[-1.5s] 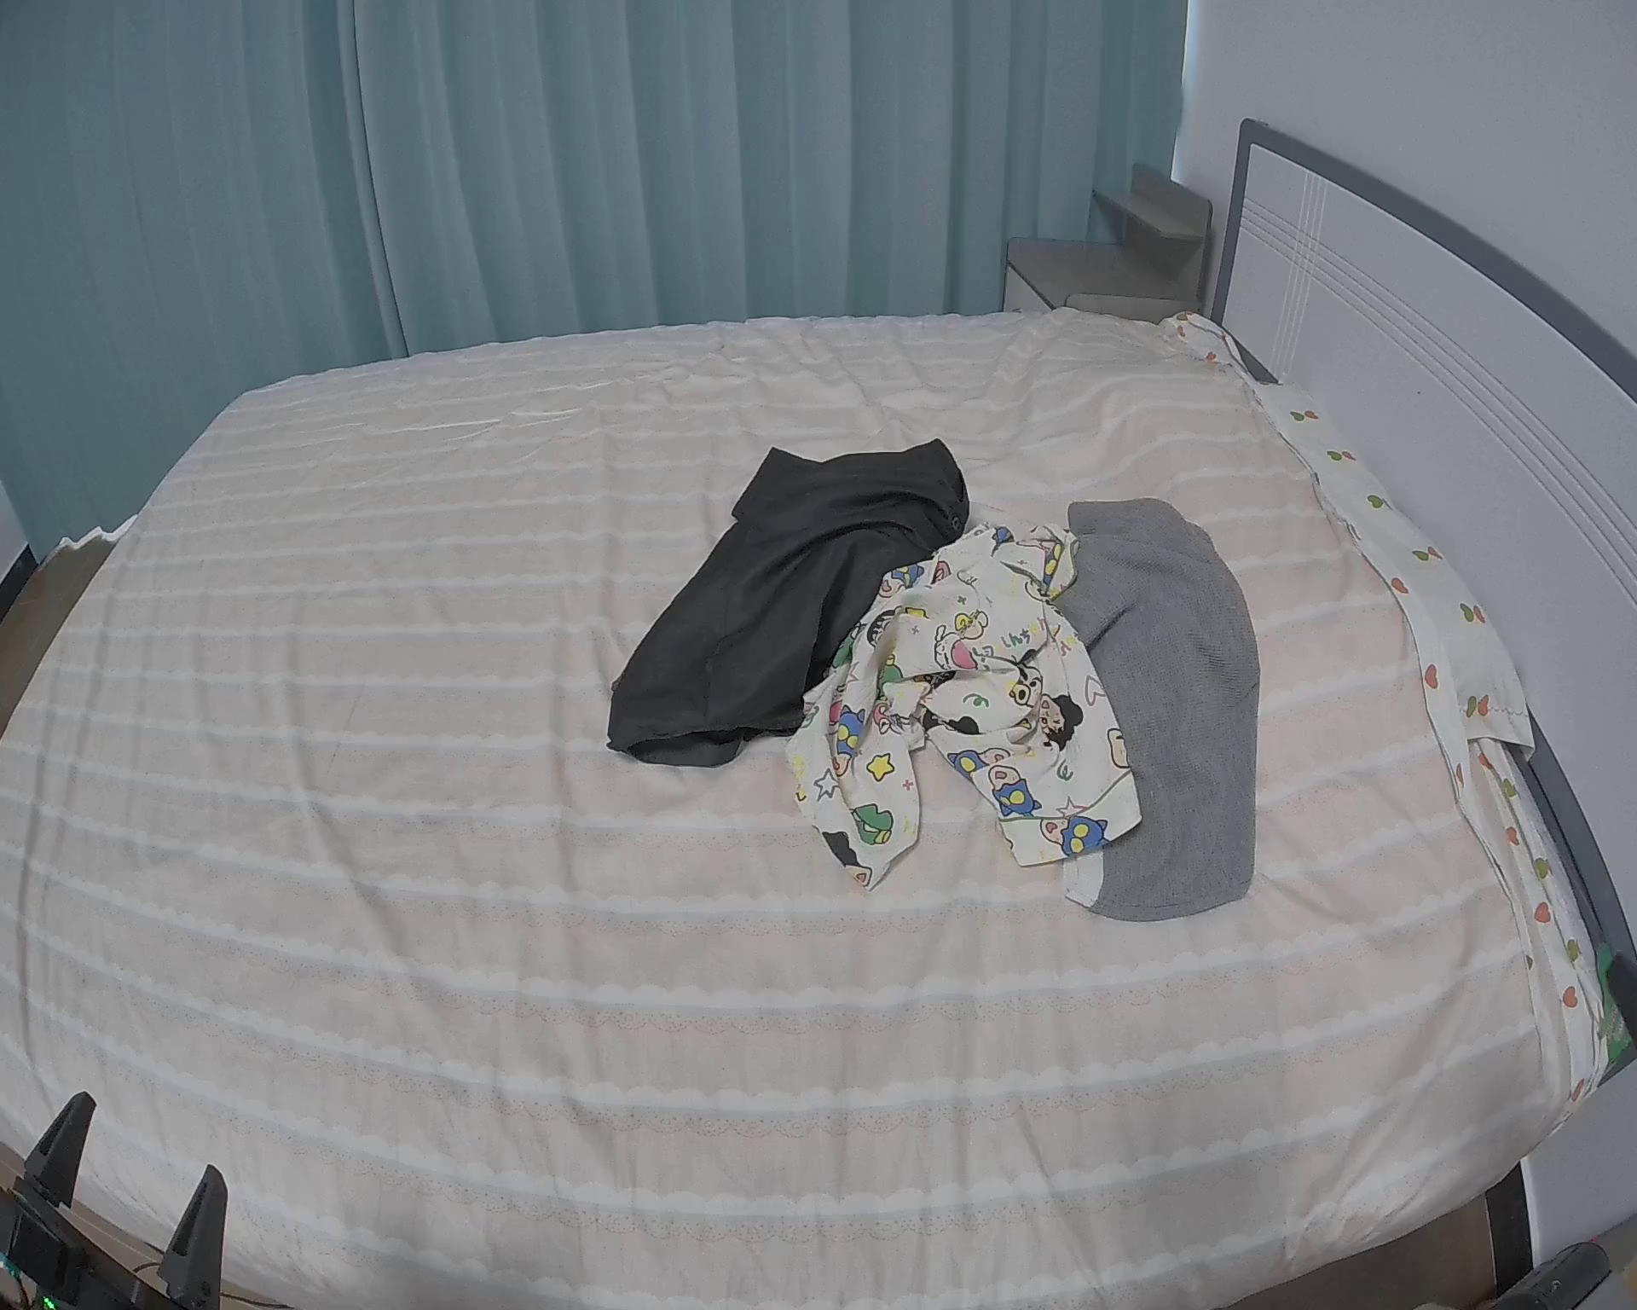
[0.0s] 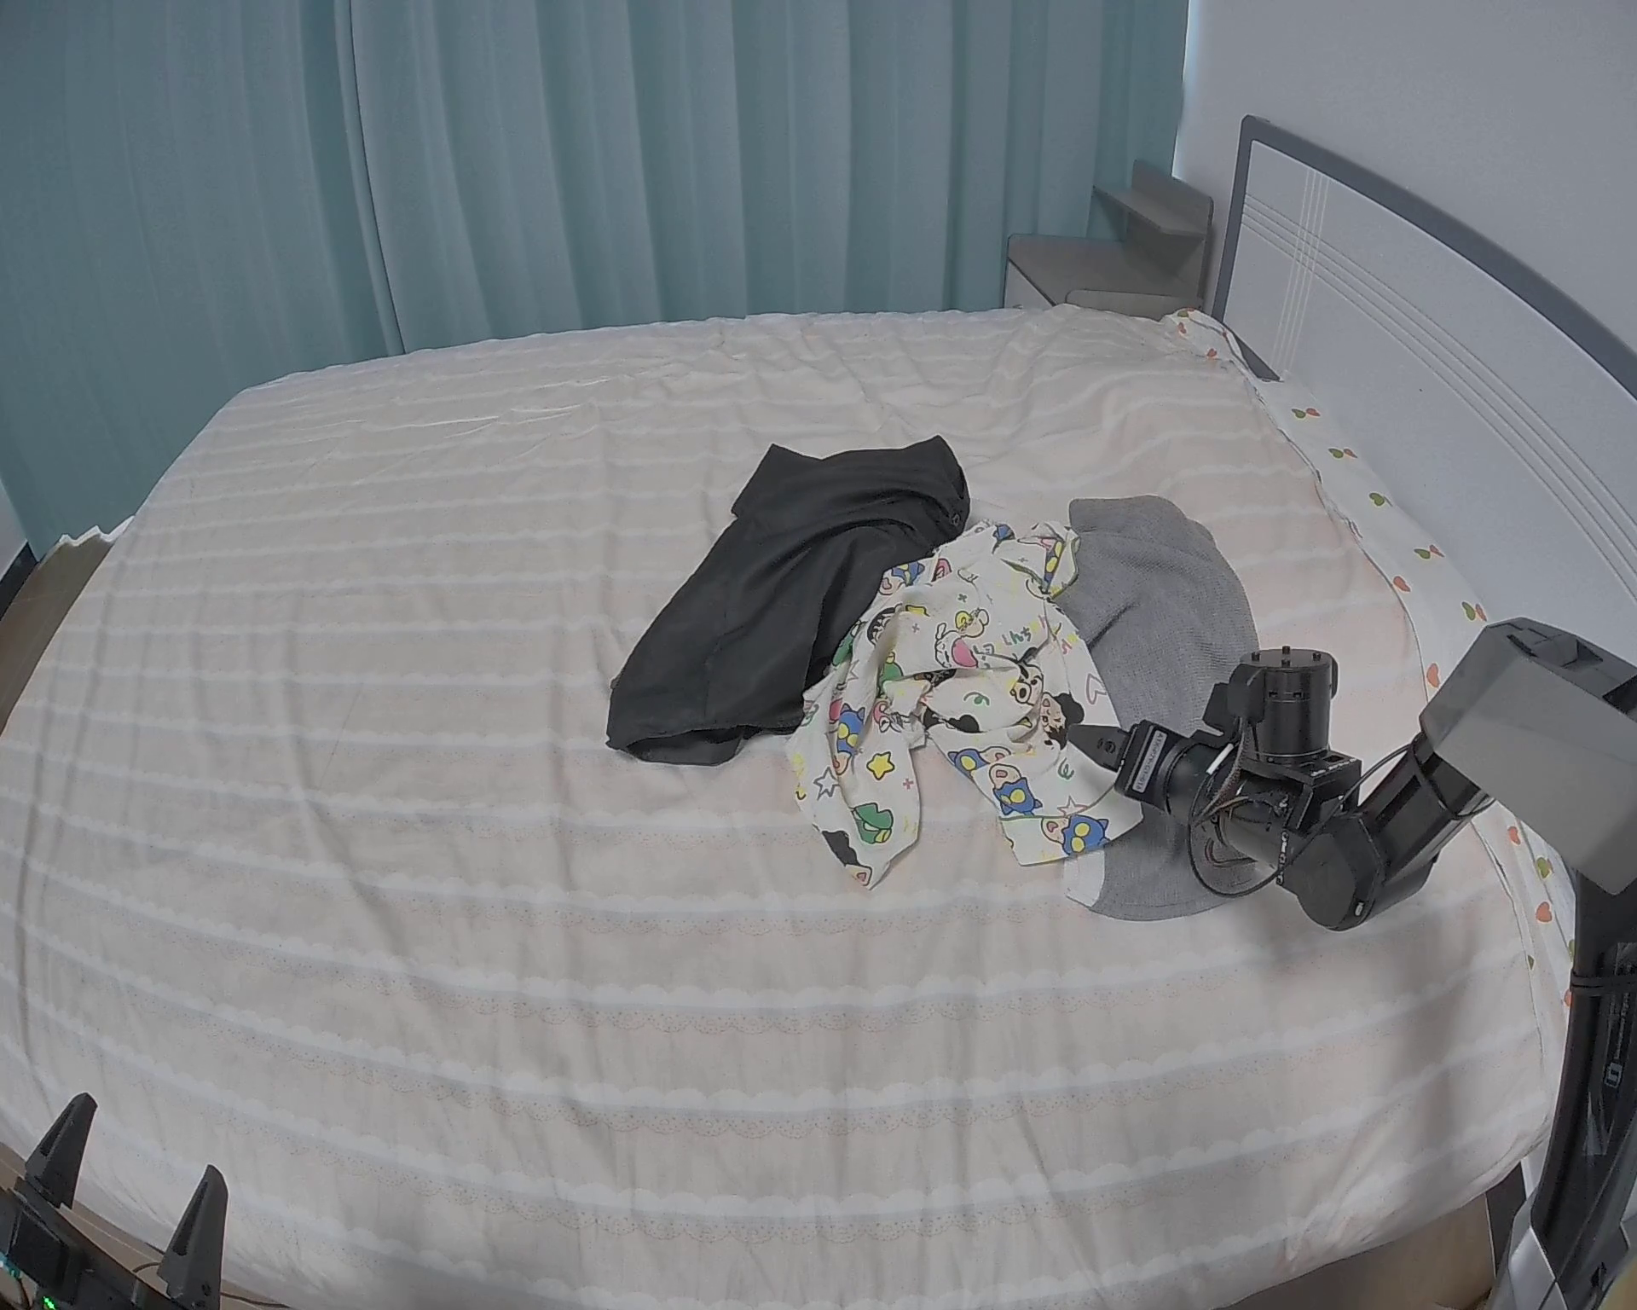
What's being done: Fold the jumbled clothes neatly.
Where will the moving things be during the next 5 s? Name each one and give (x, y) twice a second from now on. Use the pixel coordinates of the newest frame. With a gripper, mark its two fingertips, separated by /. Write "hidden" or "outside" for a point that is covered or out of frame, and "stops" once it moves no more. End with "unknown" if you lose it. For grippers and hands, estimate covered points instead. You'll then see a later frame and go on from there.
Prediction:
white cartoon-print pajama shirt: (964, 696) (964, 696) (964, 696) (952, 696) (952, 698) (982, 716) (1005, 714) (1020, 702) (1047, 687) (1034, 643) (1012, 593)
left gripper: (87, 1095)/(212, 1167) (87, 1095)/(212, 1167) (87, 1095)/(212, 1167) (87, 1095)/(212, 1167) (87, 1095)/(212, 1167) (84, 1095)/(212, 1167) (20, 1034)/(123, 1123) (157, 1035)/(250, 1236) (431, 1123)/(509, 1295) (591, 1122)/(691, 1256) (708, 1117)/(821, 1167)
right gripper: (1061, 732)/(1105, 803) (1040, 743)/(1086, 810) (1018, 754)/(1068, 817) (1039, 780)/(1046, 791) (1072, 811)/(1079, 821) (1125, 826)/(1131, 837) (1174, 760)/(1179, 773) (1144, 517)/(1153, 531) (1134, 252)/(1144, 268) (1062, 110)/(1075, 125) (1000, 31)/(1012, 46)

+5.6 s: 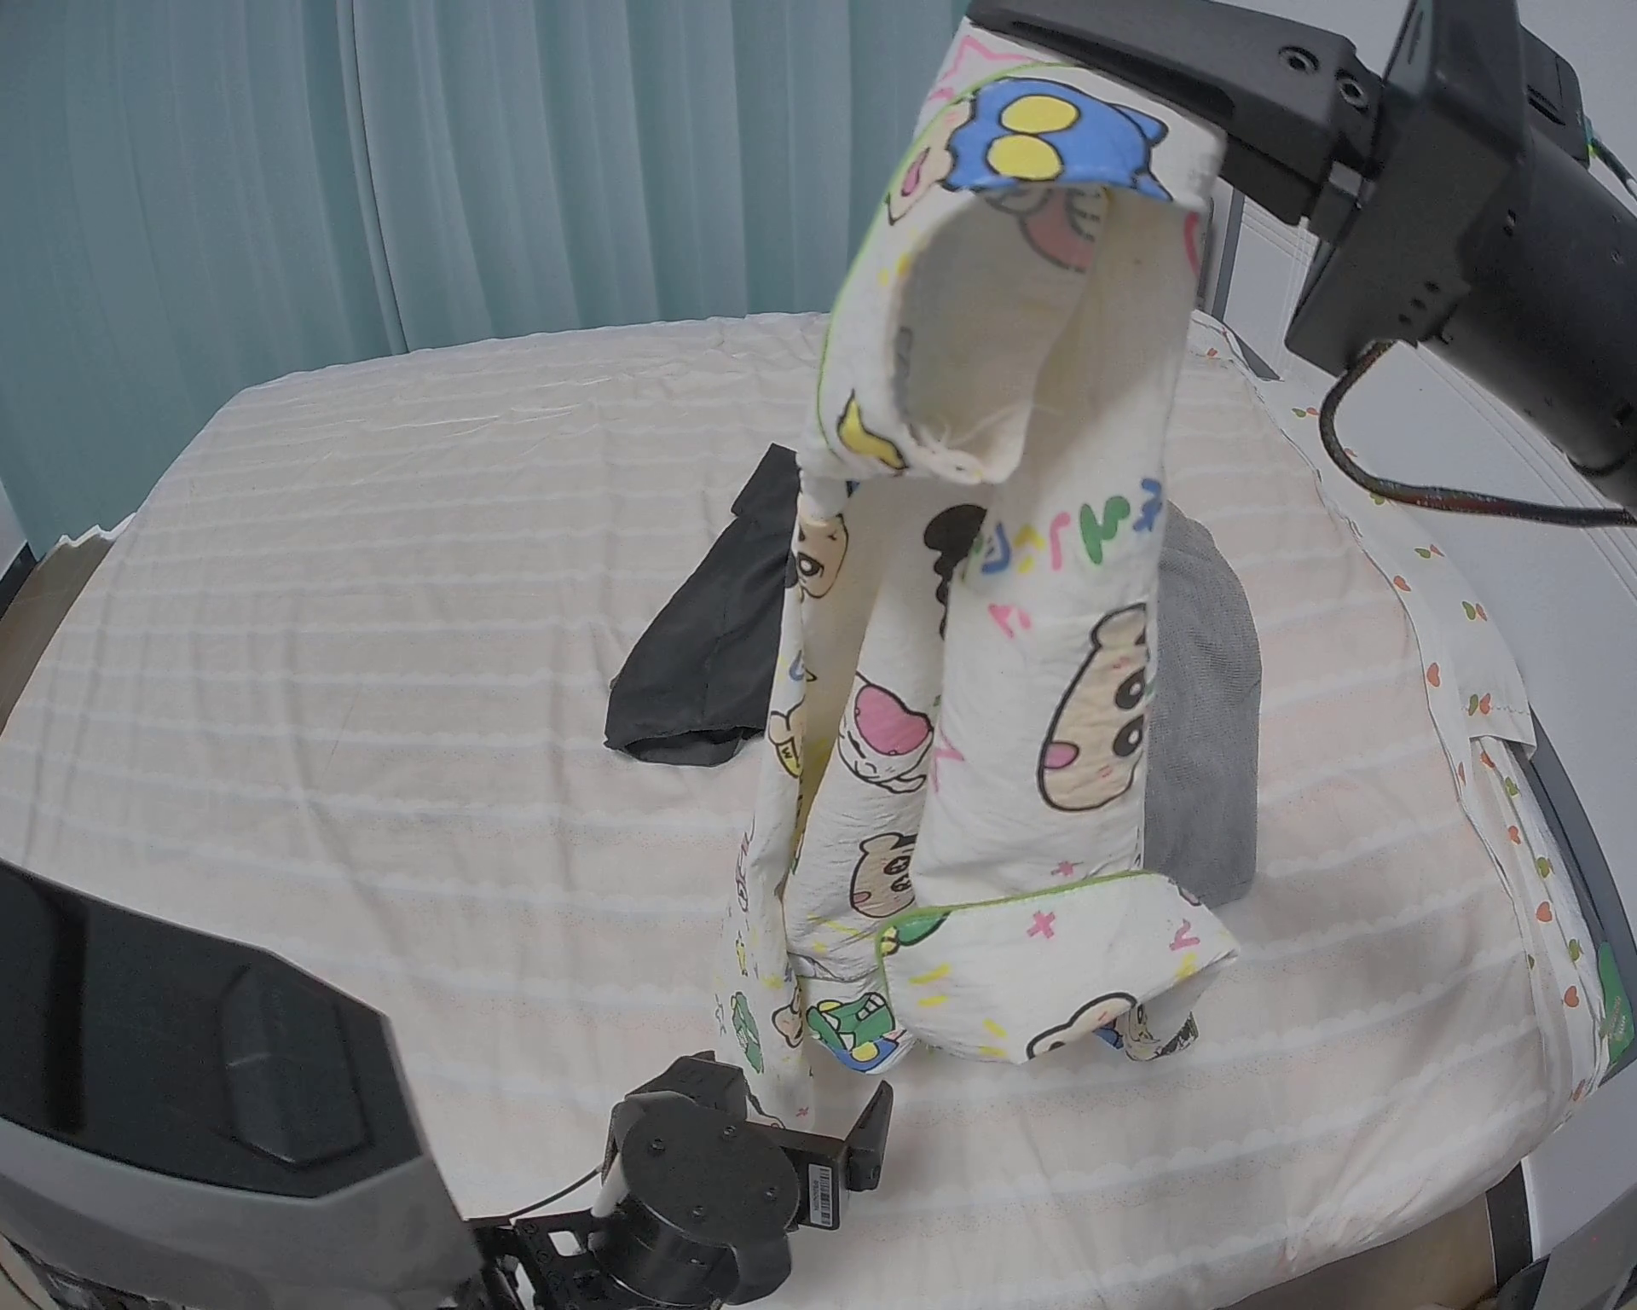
white cartoon-print pajama shirt: (987, 573) (988, 572) (1004, 603) (1033, 696) (952, 658) (920, 607) (912, 643) (902, 653) (900, 660) (877, 632) (857, 637)
left gripper: (708, 1057)/(888, 1085) (697, 1014)/(834, 1049) (707, 991)/(724, 994) (536, 753)/(551, 759) (430, 462)/(444, 474) (284, 318)/(295, 333) (223, 373)/(233, 388) (194, 396)/(205, 411) (174, 389)/(184, 404) (154, 387)/(165, 402) (142, 395)/(152, 410)
right gripper: (969, 5)/(982, 20) (970, 7)/(983, 22) (1032, 56)/(1045, 71) (1221, 194)/(1231, 209) (1365, 231)/(1373, 244) (1451, 172)/(1459, 185) (1492, 164)/(1500, 179) (1499, 175)/(1507, 190) (1496, 177)/(1504, 192) (1480, 177)/(1488, 192) (1454, 180)/(1462, 195)

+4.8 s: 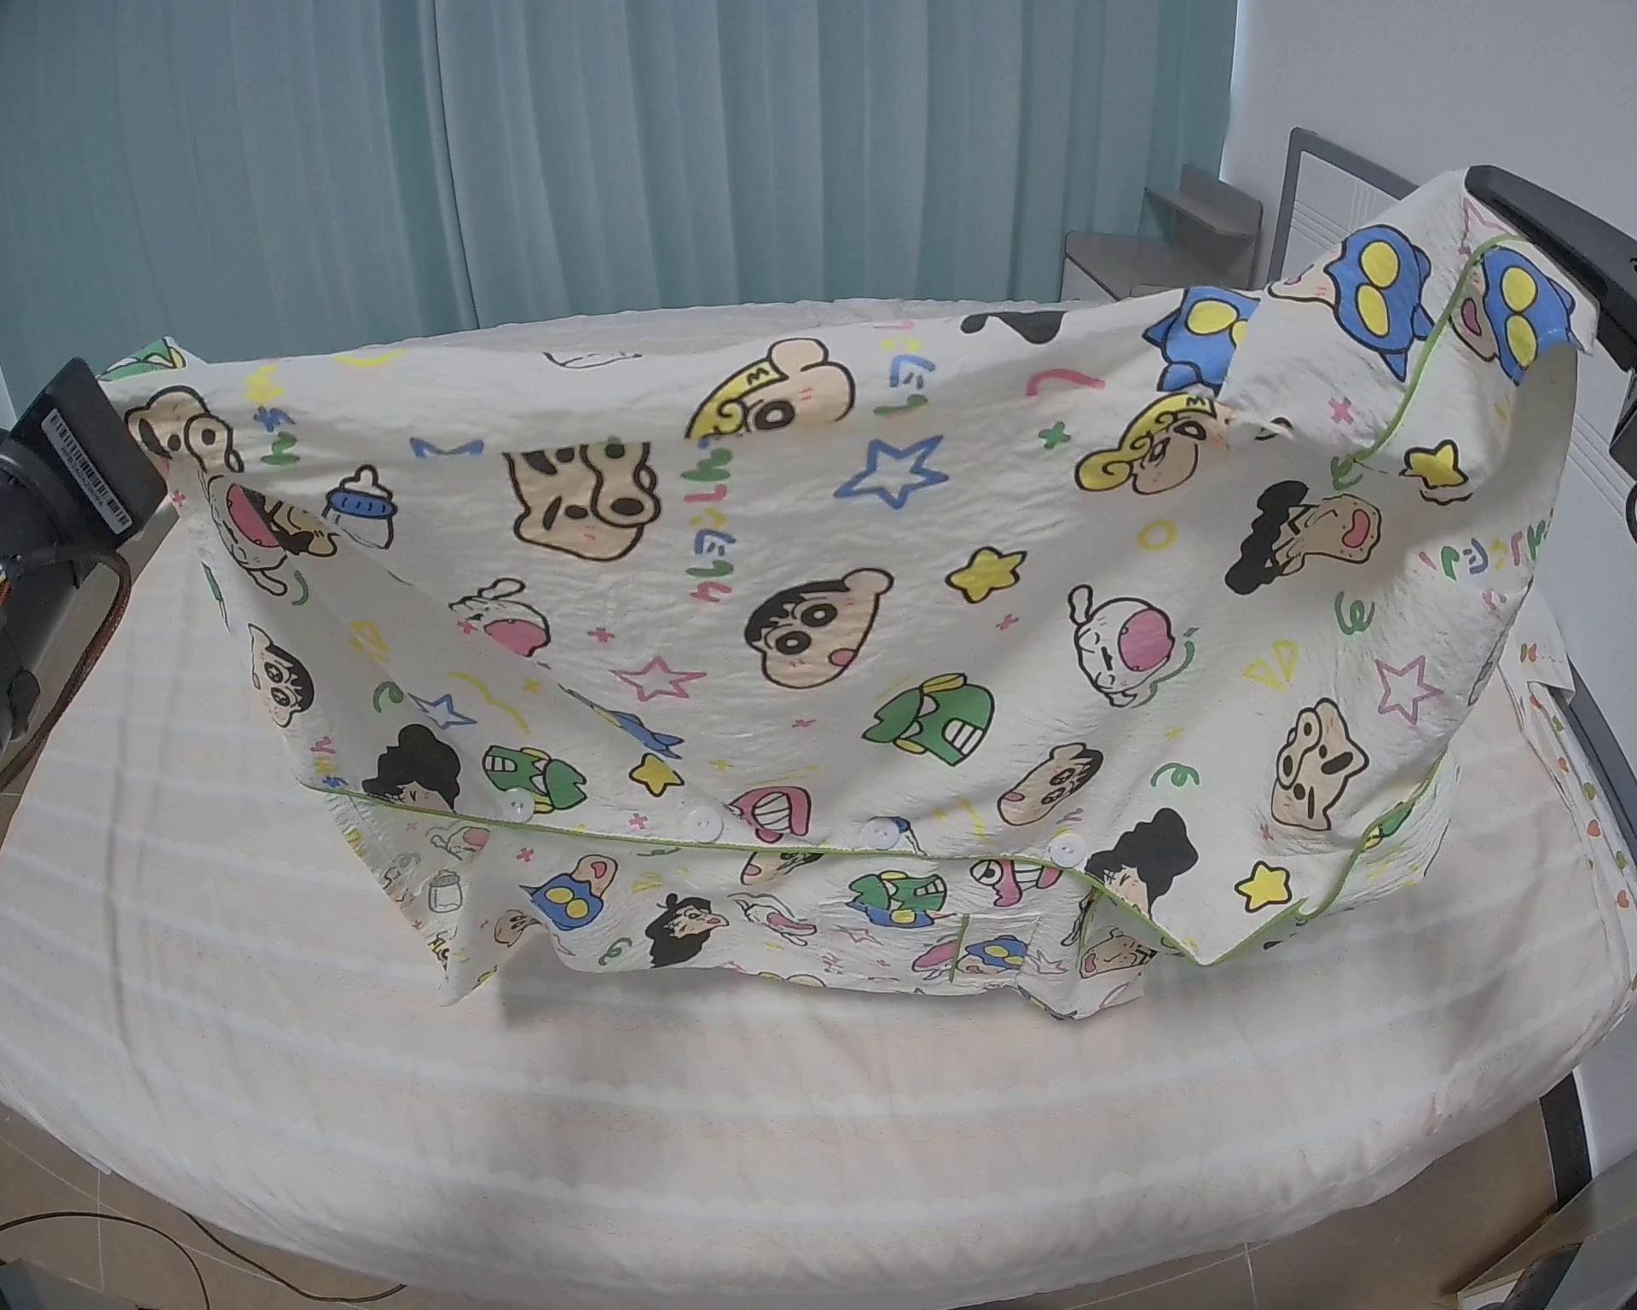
white cartoon-print pajama shirt: (864, 632) (842, 647) (827, 656) (822, 660) (825, 669) (833, 644) (856, 617) (882, 677) (897, 785) (903, 878) (869, 927)
left gripper: (143, 391)/(154, 407) (139, 401)/(150, 416) (136, 404)/(147, 420) (134, 404)/(144, 420) (137, 415)/(147, 430) (126, 424)/(137, 439) (85, 439)/(95, 454) (82, 517)/(92, 532) (138, 638)/(148, 653) (219, 704)/(229, 720) (358, 678)/(368, 693)
right gripper: (1466, 177)/(1473, 192) (1431, 186)/(1439, 201) (1409, 191)/(1417, 206) (1400, 192)/(1410, 193) (1405, 195)/(1418, 185) (1451, 198)/(1463, 192) (1494, 197)/(1504, 194) outside outside (1497, 468)/(1507, 458) (1346, 474)/(1357, 469)

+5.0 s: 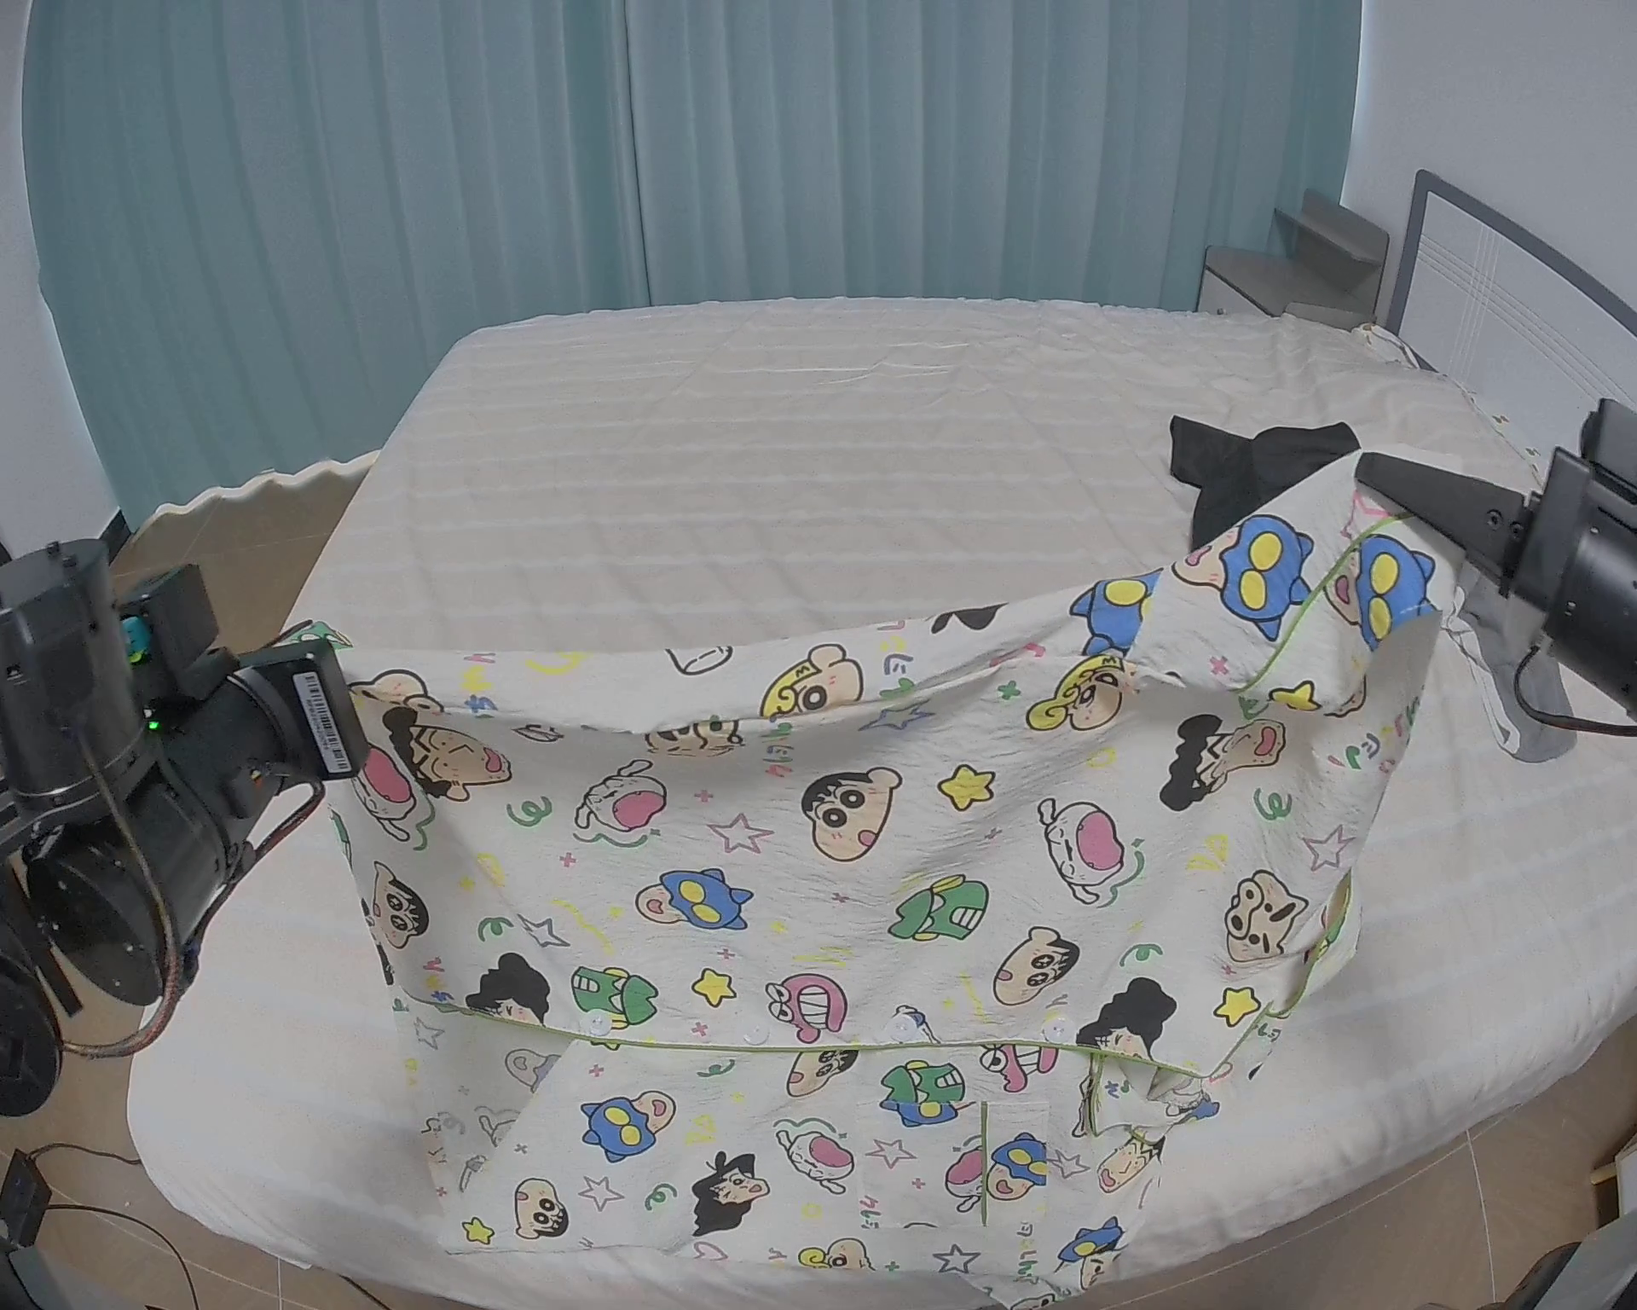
white cartoon-print pajama shirt: (870, 924) (857, 977) (841, 984) (824, 991) (817, 1007) stops
left gripper: (348, 675)/(358, 691) (496, 714)/(504, 727) (526, 717)/(535, 729) (557, 721)/(567, 731) (539, 703)/(569, 759) (506, 712)/(525, 798) (468, 743)/(452, 845) (430, 774)/(380, 891) (416, 796)/(361, 915) (409, 816)/(356, 934) (409, 818)/(356, 935)
right gripper: (1356, 468)/(1366, 463) (1218, 560)/(1225, 555) (1156, 598)/(1165, 591) (1094, 635)/(1104, 627) (1055, 633)/(1087, 689) (1024, 651)/(1068, 731) (991, 691)/(1041, 769) (958, 731)/(1013, 806) (944, 699)/(1001, 783) (934, 647)/(992, 745) (953, 601)/(1016, 701)

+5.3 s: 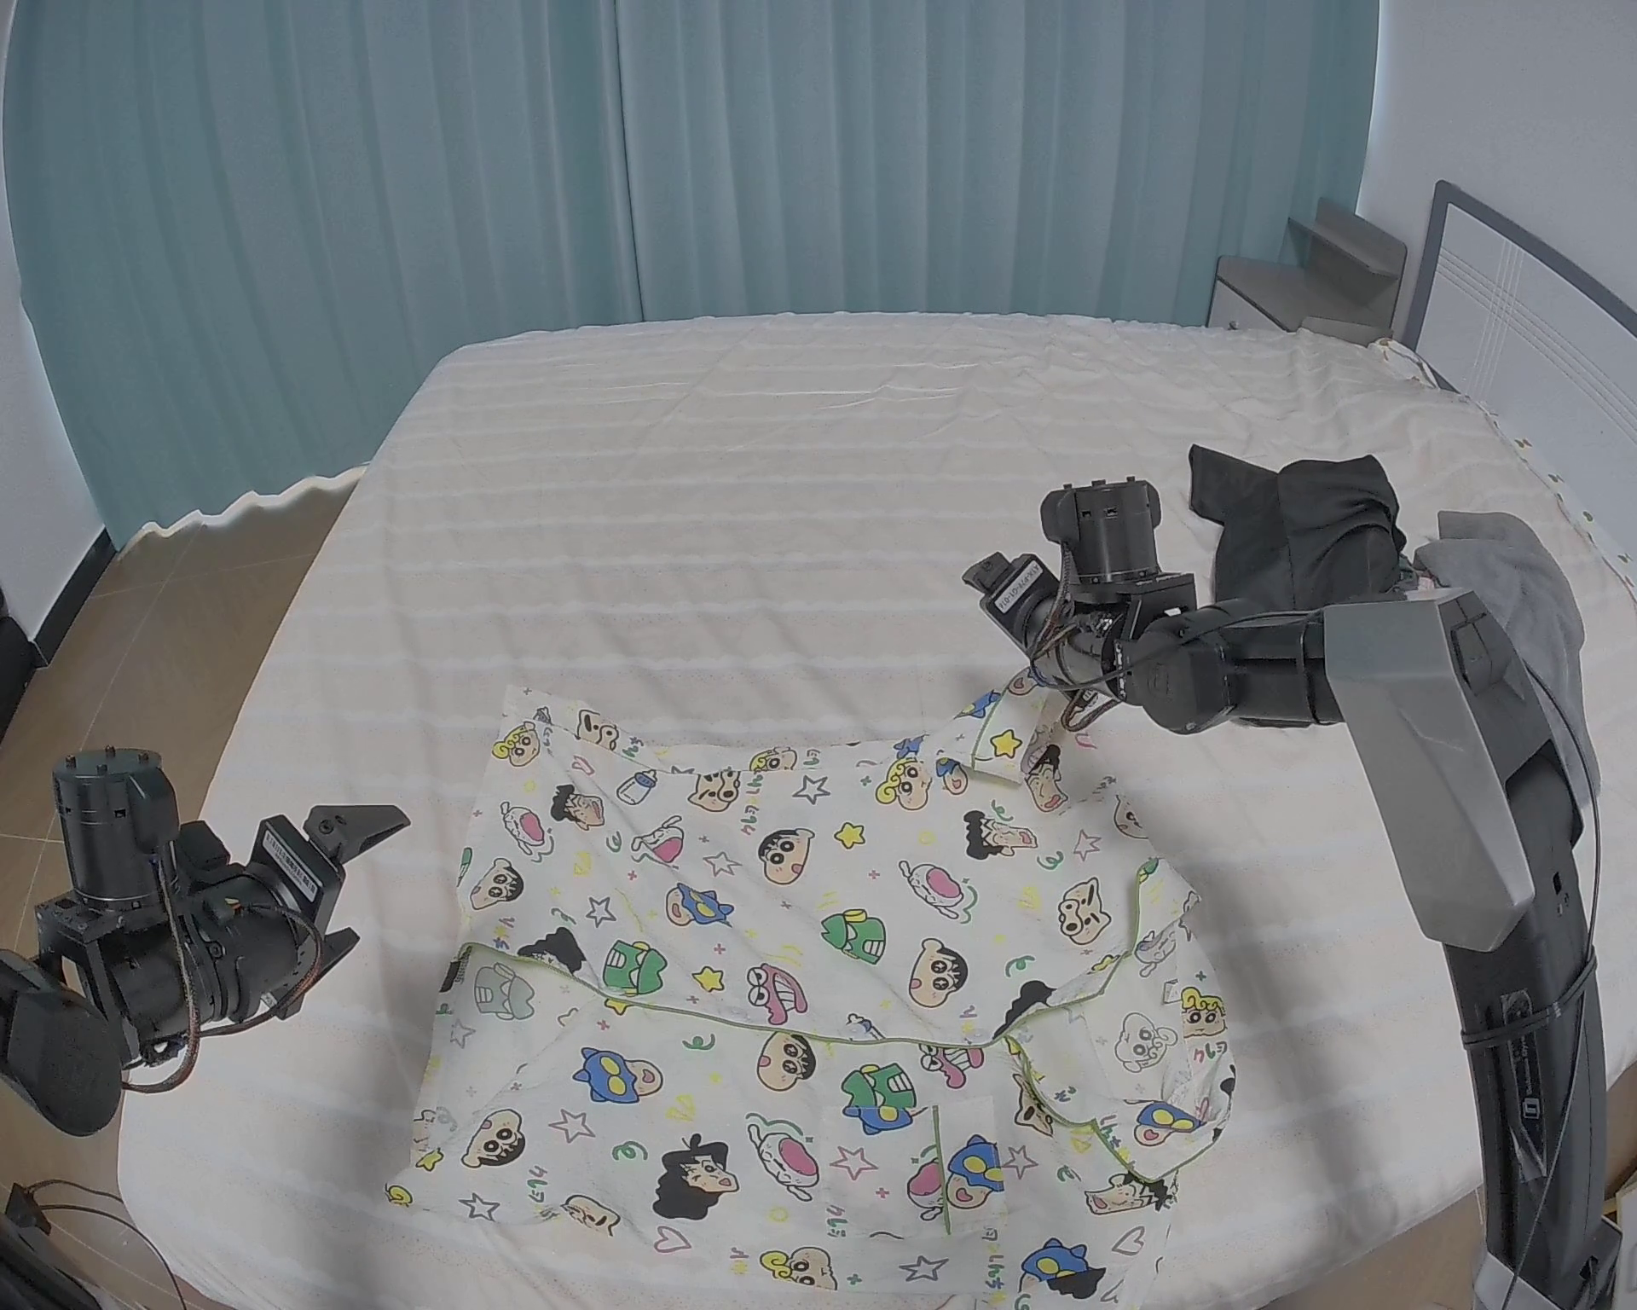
right gripper: (964, 573)/(1031, 675) (1047, 726)/(1151, 804) (1196, 715)/(1283, 803) (1305, 577)/(1344, 684) (1191, 725)/(1256, 797) (1082, 875)/(1156, 928) (1049, 865)/(1122, 921) (1039, 833)/(1110, 892) (1055, 851)/(1124, 908) (1068, 850)/(1139, 908) (1046, 838)/(1119, 893)

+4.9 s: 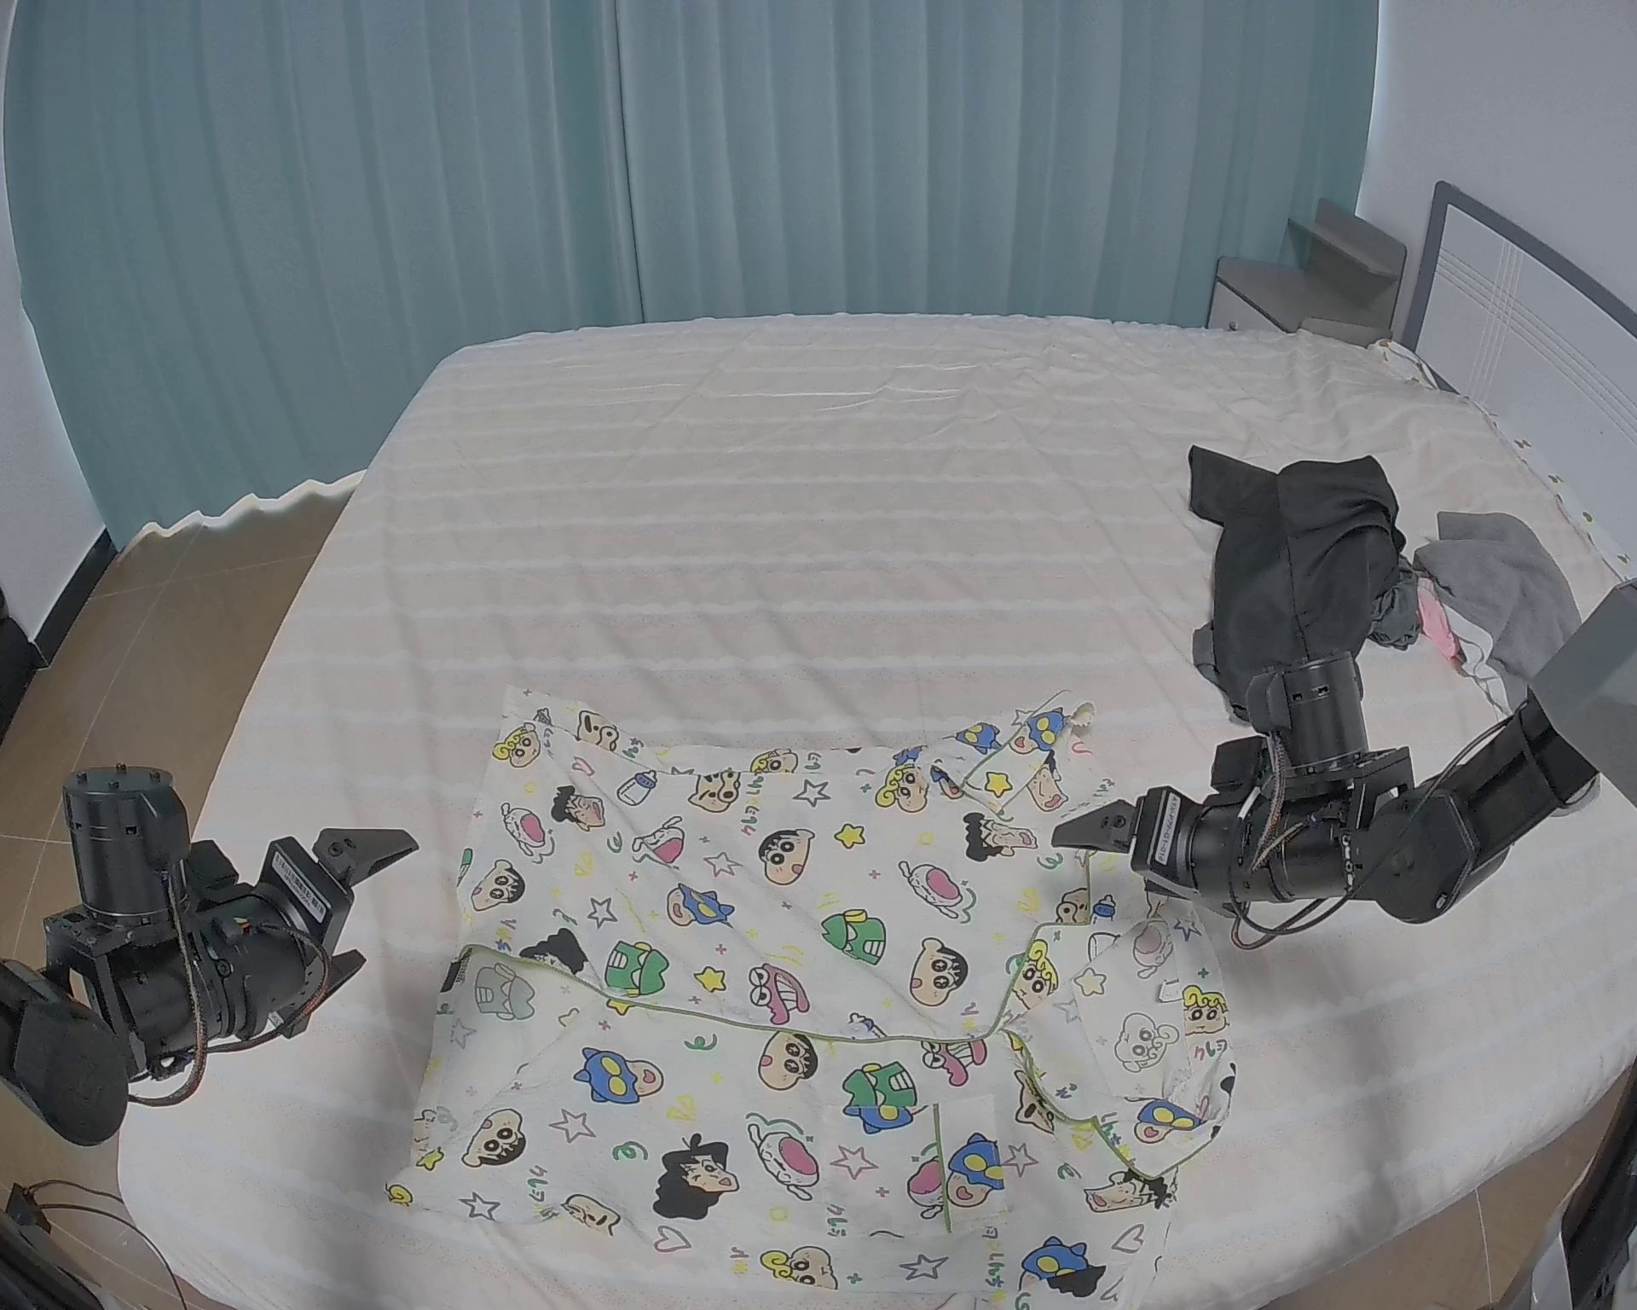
white cartoon-print pajama shirt: (816, 1011) (816, 1011) (816, 1011) (816, 1011) (816, 1011) (816, 1010) (818, 1008) (847, 1004) (875, 998) (892, 991) (890, 993)
left gripper: (417, 842)/(363, 957) (419, 844)/(363, 957) (419, 846)/(365, 959) (419, 847)/(366, 959) (420, 847)/(366, 960) (422, 849)/(366, 962) (422, 849)/(366, 962) (422, 851)/(367, 963) (423, 853)/(369, 965) (460, 900)/(401, 1008) (514, 967)/(445, 1069)
right gripper: (1051, 837)/(1125, 893) (1023, 842)/(1095, 896) (1091, 861)/(1157, 908) (1163, 945)/(1223, 977) (1134, 952)/(1199, 990) (1131, 963)/(1188, 995) (1195, 970)/(1205, 980) (1236, 913)/(1246, 923) (1273, 861)/(1283, 873) (1275, 850)/(1302, 875) (1261, 862)/(1310, 898)

